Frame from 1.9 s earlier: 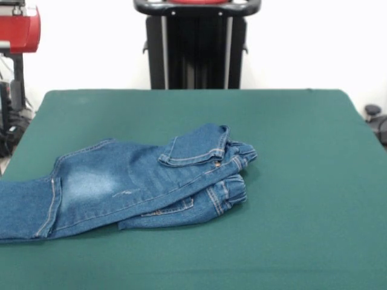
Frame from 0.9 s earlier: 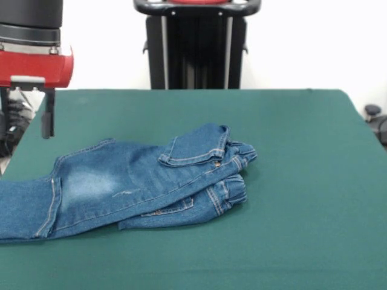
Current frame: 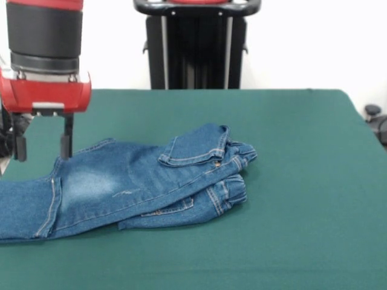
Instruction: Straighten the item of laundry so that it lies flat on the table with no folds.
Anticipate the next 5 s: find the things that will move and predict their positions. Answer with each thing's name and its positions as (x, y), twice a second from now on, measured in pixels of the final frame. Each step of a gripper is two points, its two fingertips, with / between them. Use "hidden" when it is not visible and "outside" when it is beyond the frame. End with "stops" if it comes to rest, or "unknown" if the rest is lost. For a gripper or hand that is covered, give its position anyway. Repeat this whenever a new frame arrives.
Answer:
gripper: (62, 157)/(28, 159) (75, 166)/(45, 168) (79, 169)/(49, 171) (82, 173)/(52, 175) (92, 166)/(63, 168) (134, 130)/(103, 130) (151, 125)/(118, 123) (146, 136)/(114, 135) (151, 139)/(121, 139) (124, 140)/(93, 139) (68, 146)/(39, 144)

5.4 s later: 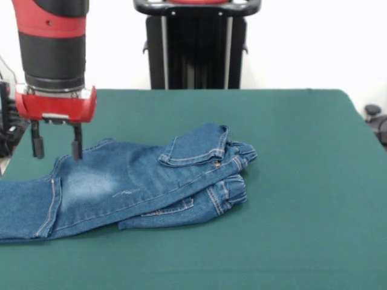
gripper: (75, 160)/(47, 159) (95, 175)/(69, 174) (95, 180)/(69, 180) (91, 190)/(65, 189) (92, 209)/(66, 210) (97, 216)/(72, 218) (97, 217)/(72, 219) (97, 217)/(71, 219) (84, 213)/(57, 215) (76, 211)/(47, 212) (78, 214)/(50, 215)

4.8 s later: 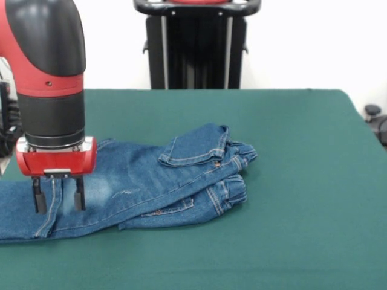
gripper: (79, 213)/(51, 214) (75, 215)/(46, 216) (55, 217)/(26, 218) (60, 222)/(31, 224) (62, 223)/(33, 224) (63, 223)/(34, 225) (80, 230)/(54, 231) (78, 232)/(51, 234) (78, 233)/(51, 234) (78, 233)/(51, 235) (73, 236)/(49, 238)

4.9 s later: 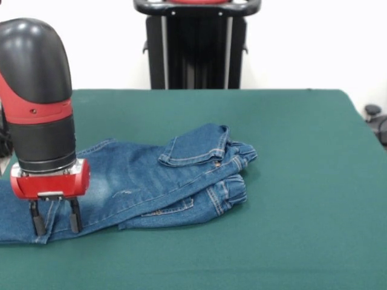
gripper: (77, 234)/(50, 236) (56, 240)/(56, 240) (56, 240)/(56, 240) (56, 240)/(56, 240) (49, 231)/(49, 231) (34, 220)/(34, 220) (59, 204)/(59, 204) (80, 184)/(80, 184) (78, 175)/(71, 175) (76, 171)/(47, 172) (78, 171)/(49, 172)

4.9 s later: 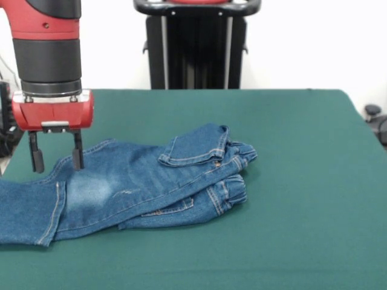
gripper: (78, 171)/(49, 172) (81, 172)/(53, 174) (87, 176)/(59, 178) (87, 176)/(61, 178) (71, 168)/(44, 169) (60, 164)/(34, 164) (62, 164)/(38, 164) (70, 166)/(47, 166) (70, 158)/(47, 158) (57, 145)/(31, 144) (50, 138)/(22, 136)

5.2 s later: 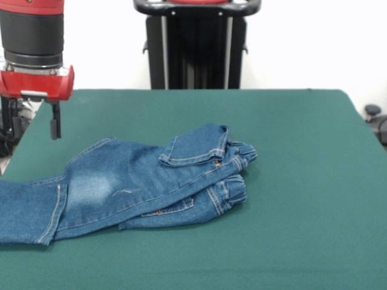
gripper: (55, 139)/(27, 138) (72, 143)/(44, 142) (81, 150)/(54, 150) (81, 162)/(54, 162) (79, 174)/(52, 174) (86, 186)/(60, 187) (92, 193)/(68, 195) (90, 195)/(66, 196) (89, 195)/(64, 196) (69, 182)/(42, 182) (54, 173)/(25, 173)

